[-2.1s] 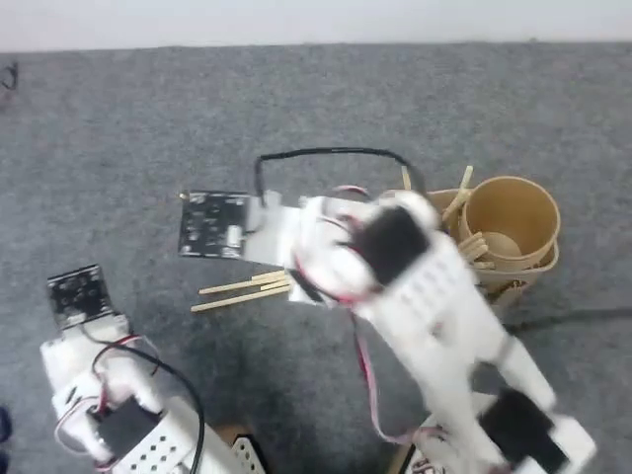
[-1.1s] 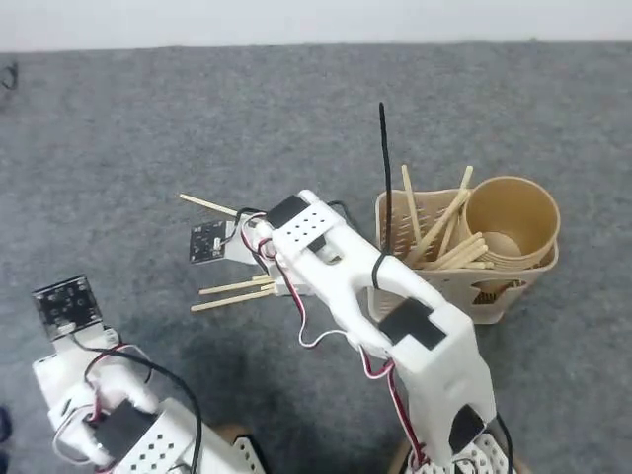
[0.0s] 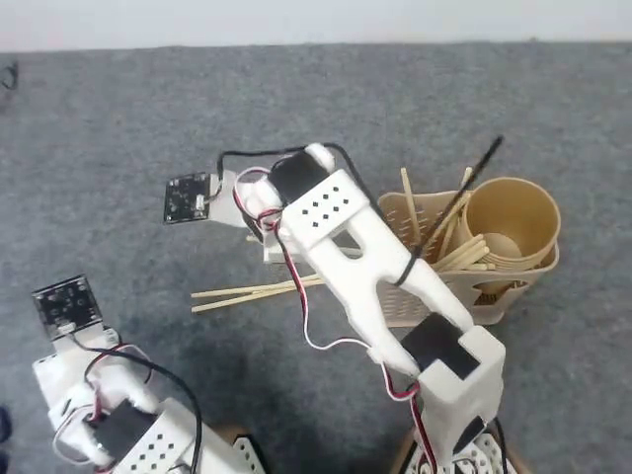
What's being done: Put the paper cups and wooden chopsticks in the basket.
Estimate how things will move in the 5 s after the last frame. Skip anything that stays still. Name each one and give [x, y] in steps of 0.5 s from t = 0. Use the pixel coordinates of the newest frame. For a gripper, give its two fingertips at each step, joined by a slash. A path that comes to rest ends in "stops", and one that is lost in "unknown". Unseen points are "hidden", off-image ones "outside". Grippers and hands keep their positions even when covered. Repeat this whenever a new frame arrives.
wooden chopstick: [338, 250] [302, 284] [280, 307] [275, 313] [275, 313] [275, 316] [274, 314] [270, 321] [268, 327] stops
wooden chopstick: [275, 286] [275, 286] [275, 286] [275, 286] [275, 286] [276, 292] [275, 288] [278, 191] [315, 109] [380, 132] [378, 171]
right gripper: [289, 247]/[291, 240] [285, 162]/[291, 155] [279, 186]/[291, 169] [280, 262]/[293, 235] [288, 292]/[297, 269] [294, 293]/[296, 286] [295, 289]/[297, 282] [286, 199]/[293, 190] [312, 118]/[323, 110] [375, 137]/[387, 133] [375, 186]/[387, 183]

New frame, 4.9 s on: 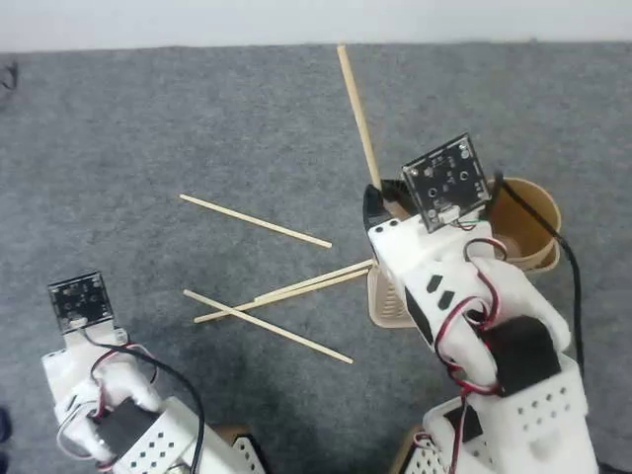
wooden chopstick: [373, 172] [399, 201] hidden hidden [410, 221] [409, 221] [408, 221] [408, 221] hidden hidden [408, 221]
wooden chopstick: [256, 221] [256, 221] [256, 221] [256, 221] [256, 221] [256, 221] [251, 213] [229, 175] [240, 71] [306, 104] [372, 137]
right gripper: [370, 185]/[382, 181] [384, 191]/[421, 176] [362, 181]/[412, 157] [310, 190]/[346, 163] [283, 217]/[305, 189] [290, 237]/[304, 216] [288, 229]/[291, 222] [278, 195]/[281, 188] [275, 115]/[285, 108] [332, 154]/[342, 148] [388, 194]/[399, 188]

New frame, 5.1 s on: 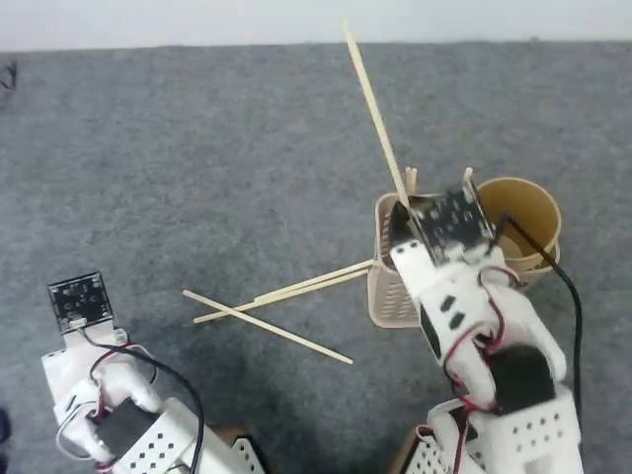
wooden chopstick: [385, 143] [390, 191] [394, 229] [394, 229] [393, 229] [393, 229] [393, 229] [393, 229] hidden [389, 229] [389, 229]
wooden chopstick: [280, 296] [280, 296] [280, 296] [280, 296] [280, 296] [280, 297] [275, 294] [243, 245] [291, 137] [371, 127] hidden
right gripper: [399, 201]/[411, 197] [404, 214]/[432, 201] [401, 230]/[439, 210] [360, 260]/[385, 234] [319, 289]/[331, 257] [303, 299]/[308, 276] [303, 292]/[304, 284] [285, 256]/[287, 247] [316, 157]/[326, 150] [373, 153]/[386, 149] [395, 170]/[442, 154]

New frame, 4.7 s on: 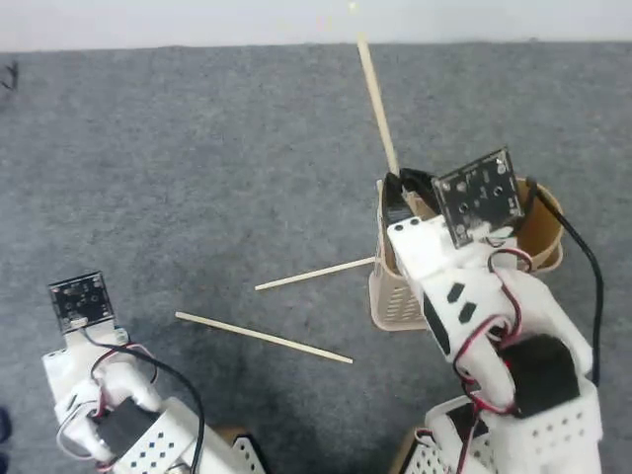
wooden chopstick: [386, 140] hidden [394, 233] [394, 233] [394, 233] [394, 233] [394, 233] [394, 233] hidden hidden hidden
right gripper: [390, 173]/[402, 169] [399, 169]/[468, 144] [350, 247]/[380, 210] [318, 288]/[328, 247] [300, 295]/[307, 260] [296, 294]/[300, 272] [292, 292]/[293, 284] [268, 231]/[270, 223] [245, 140]/[254, 132] [304, 143]/[315, 138] [363, 147]/[377, 144]

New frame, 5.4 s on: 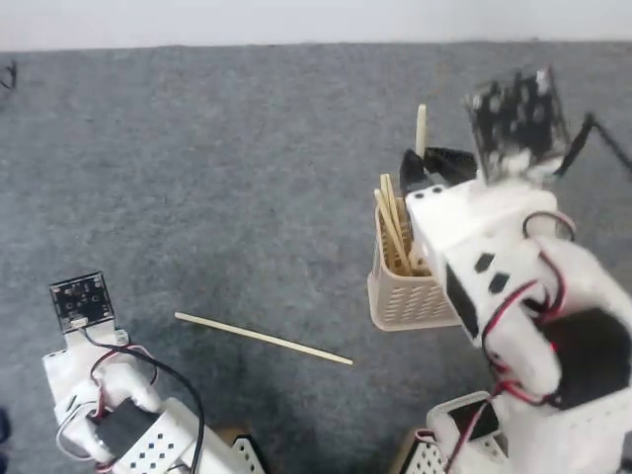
wooden chopstick: [264, 338] [264, 338] [264, 338] [264, 338] [264, 338] [264, 338] hidden hidden [264, 334] [273, 241] [296, 162]
wooden chopstick: [418, 196] [416, 217] [398, 231] [398, 231] [398, 231] [398, 231] [398, 231] [398, 231] [398, 231] hidden hidden
left gripper: [99, 345]/[126, 336] [99, 345]/[126, 336] [100, 345]/[127, 336] [99, 345]/[127, 336] [89, 365]/[115, 354] [59, 433]/[75, 413] outside outside outside outside [64, 364]/[89, 349]
right gripper: [410, 149]/[426, 148] [409, 182]/[424, 179] [394, 179]/[453, 149] [285, 268]/[315, 227] [273, 324]/[289, 288] [271, 348]/[284, 313] [278, 358]/[288, 325] [278, 366]/[284, 339] [276, 341]/[279, 333] [285, 255]/[291, 245] [308, 183]/[318, 172]

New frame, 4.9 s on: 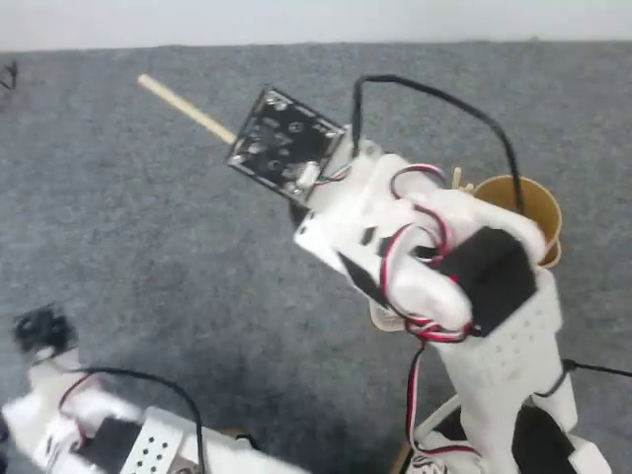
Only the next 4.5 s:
wooden chopstick: [279, 166] [353, 149] [418, 136] [426, 159] [418, 191] [439, 229] [444, 237] [444, 237] [444, 237] [438, 235]
left gripper: [54, 380]/[77, 363] [113, 296]/[145, 287] [182, 211]/[222, 208] [236, 204]/[274, 208] [286, 216]/[321, 227] [295, 198]/[331, 211] [283, 170]/[322, 174] [316, 189]/[351, 197] [338, 199]/[371, 209] [339, 195]/[370, 202]
right gripper: [292, 187]/[301, 175] [359, 171]/[371, 161] [414, 155]/[430, 150] [422, 173]/[446, 166] [418, 200]/[451, 189] [428, 193]/[494, 172] [555, 184]/[607, 187] [558, 210]/[607, 216] [533, 215]/[578, 218] [525, 212]/[565, 215]

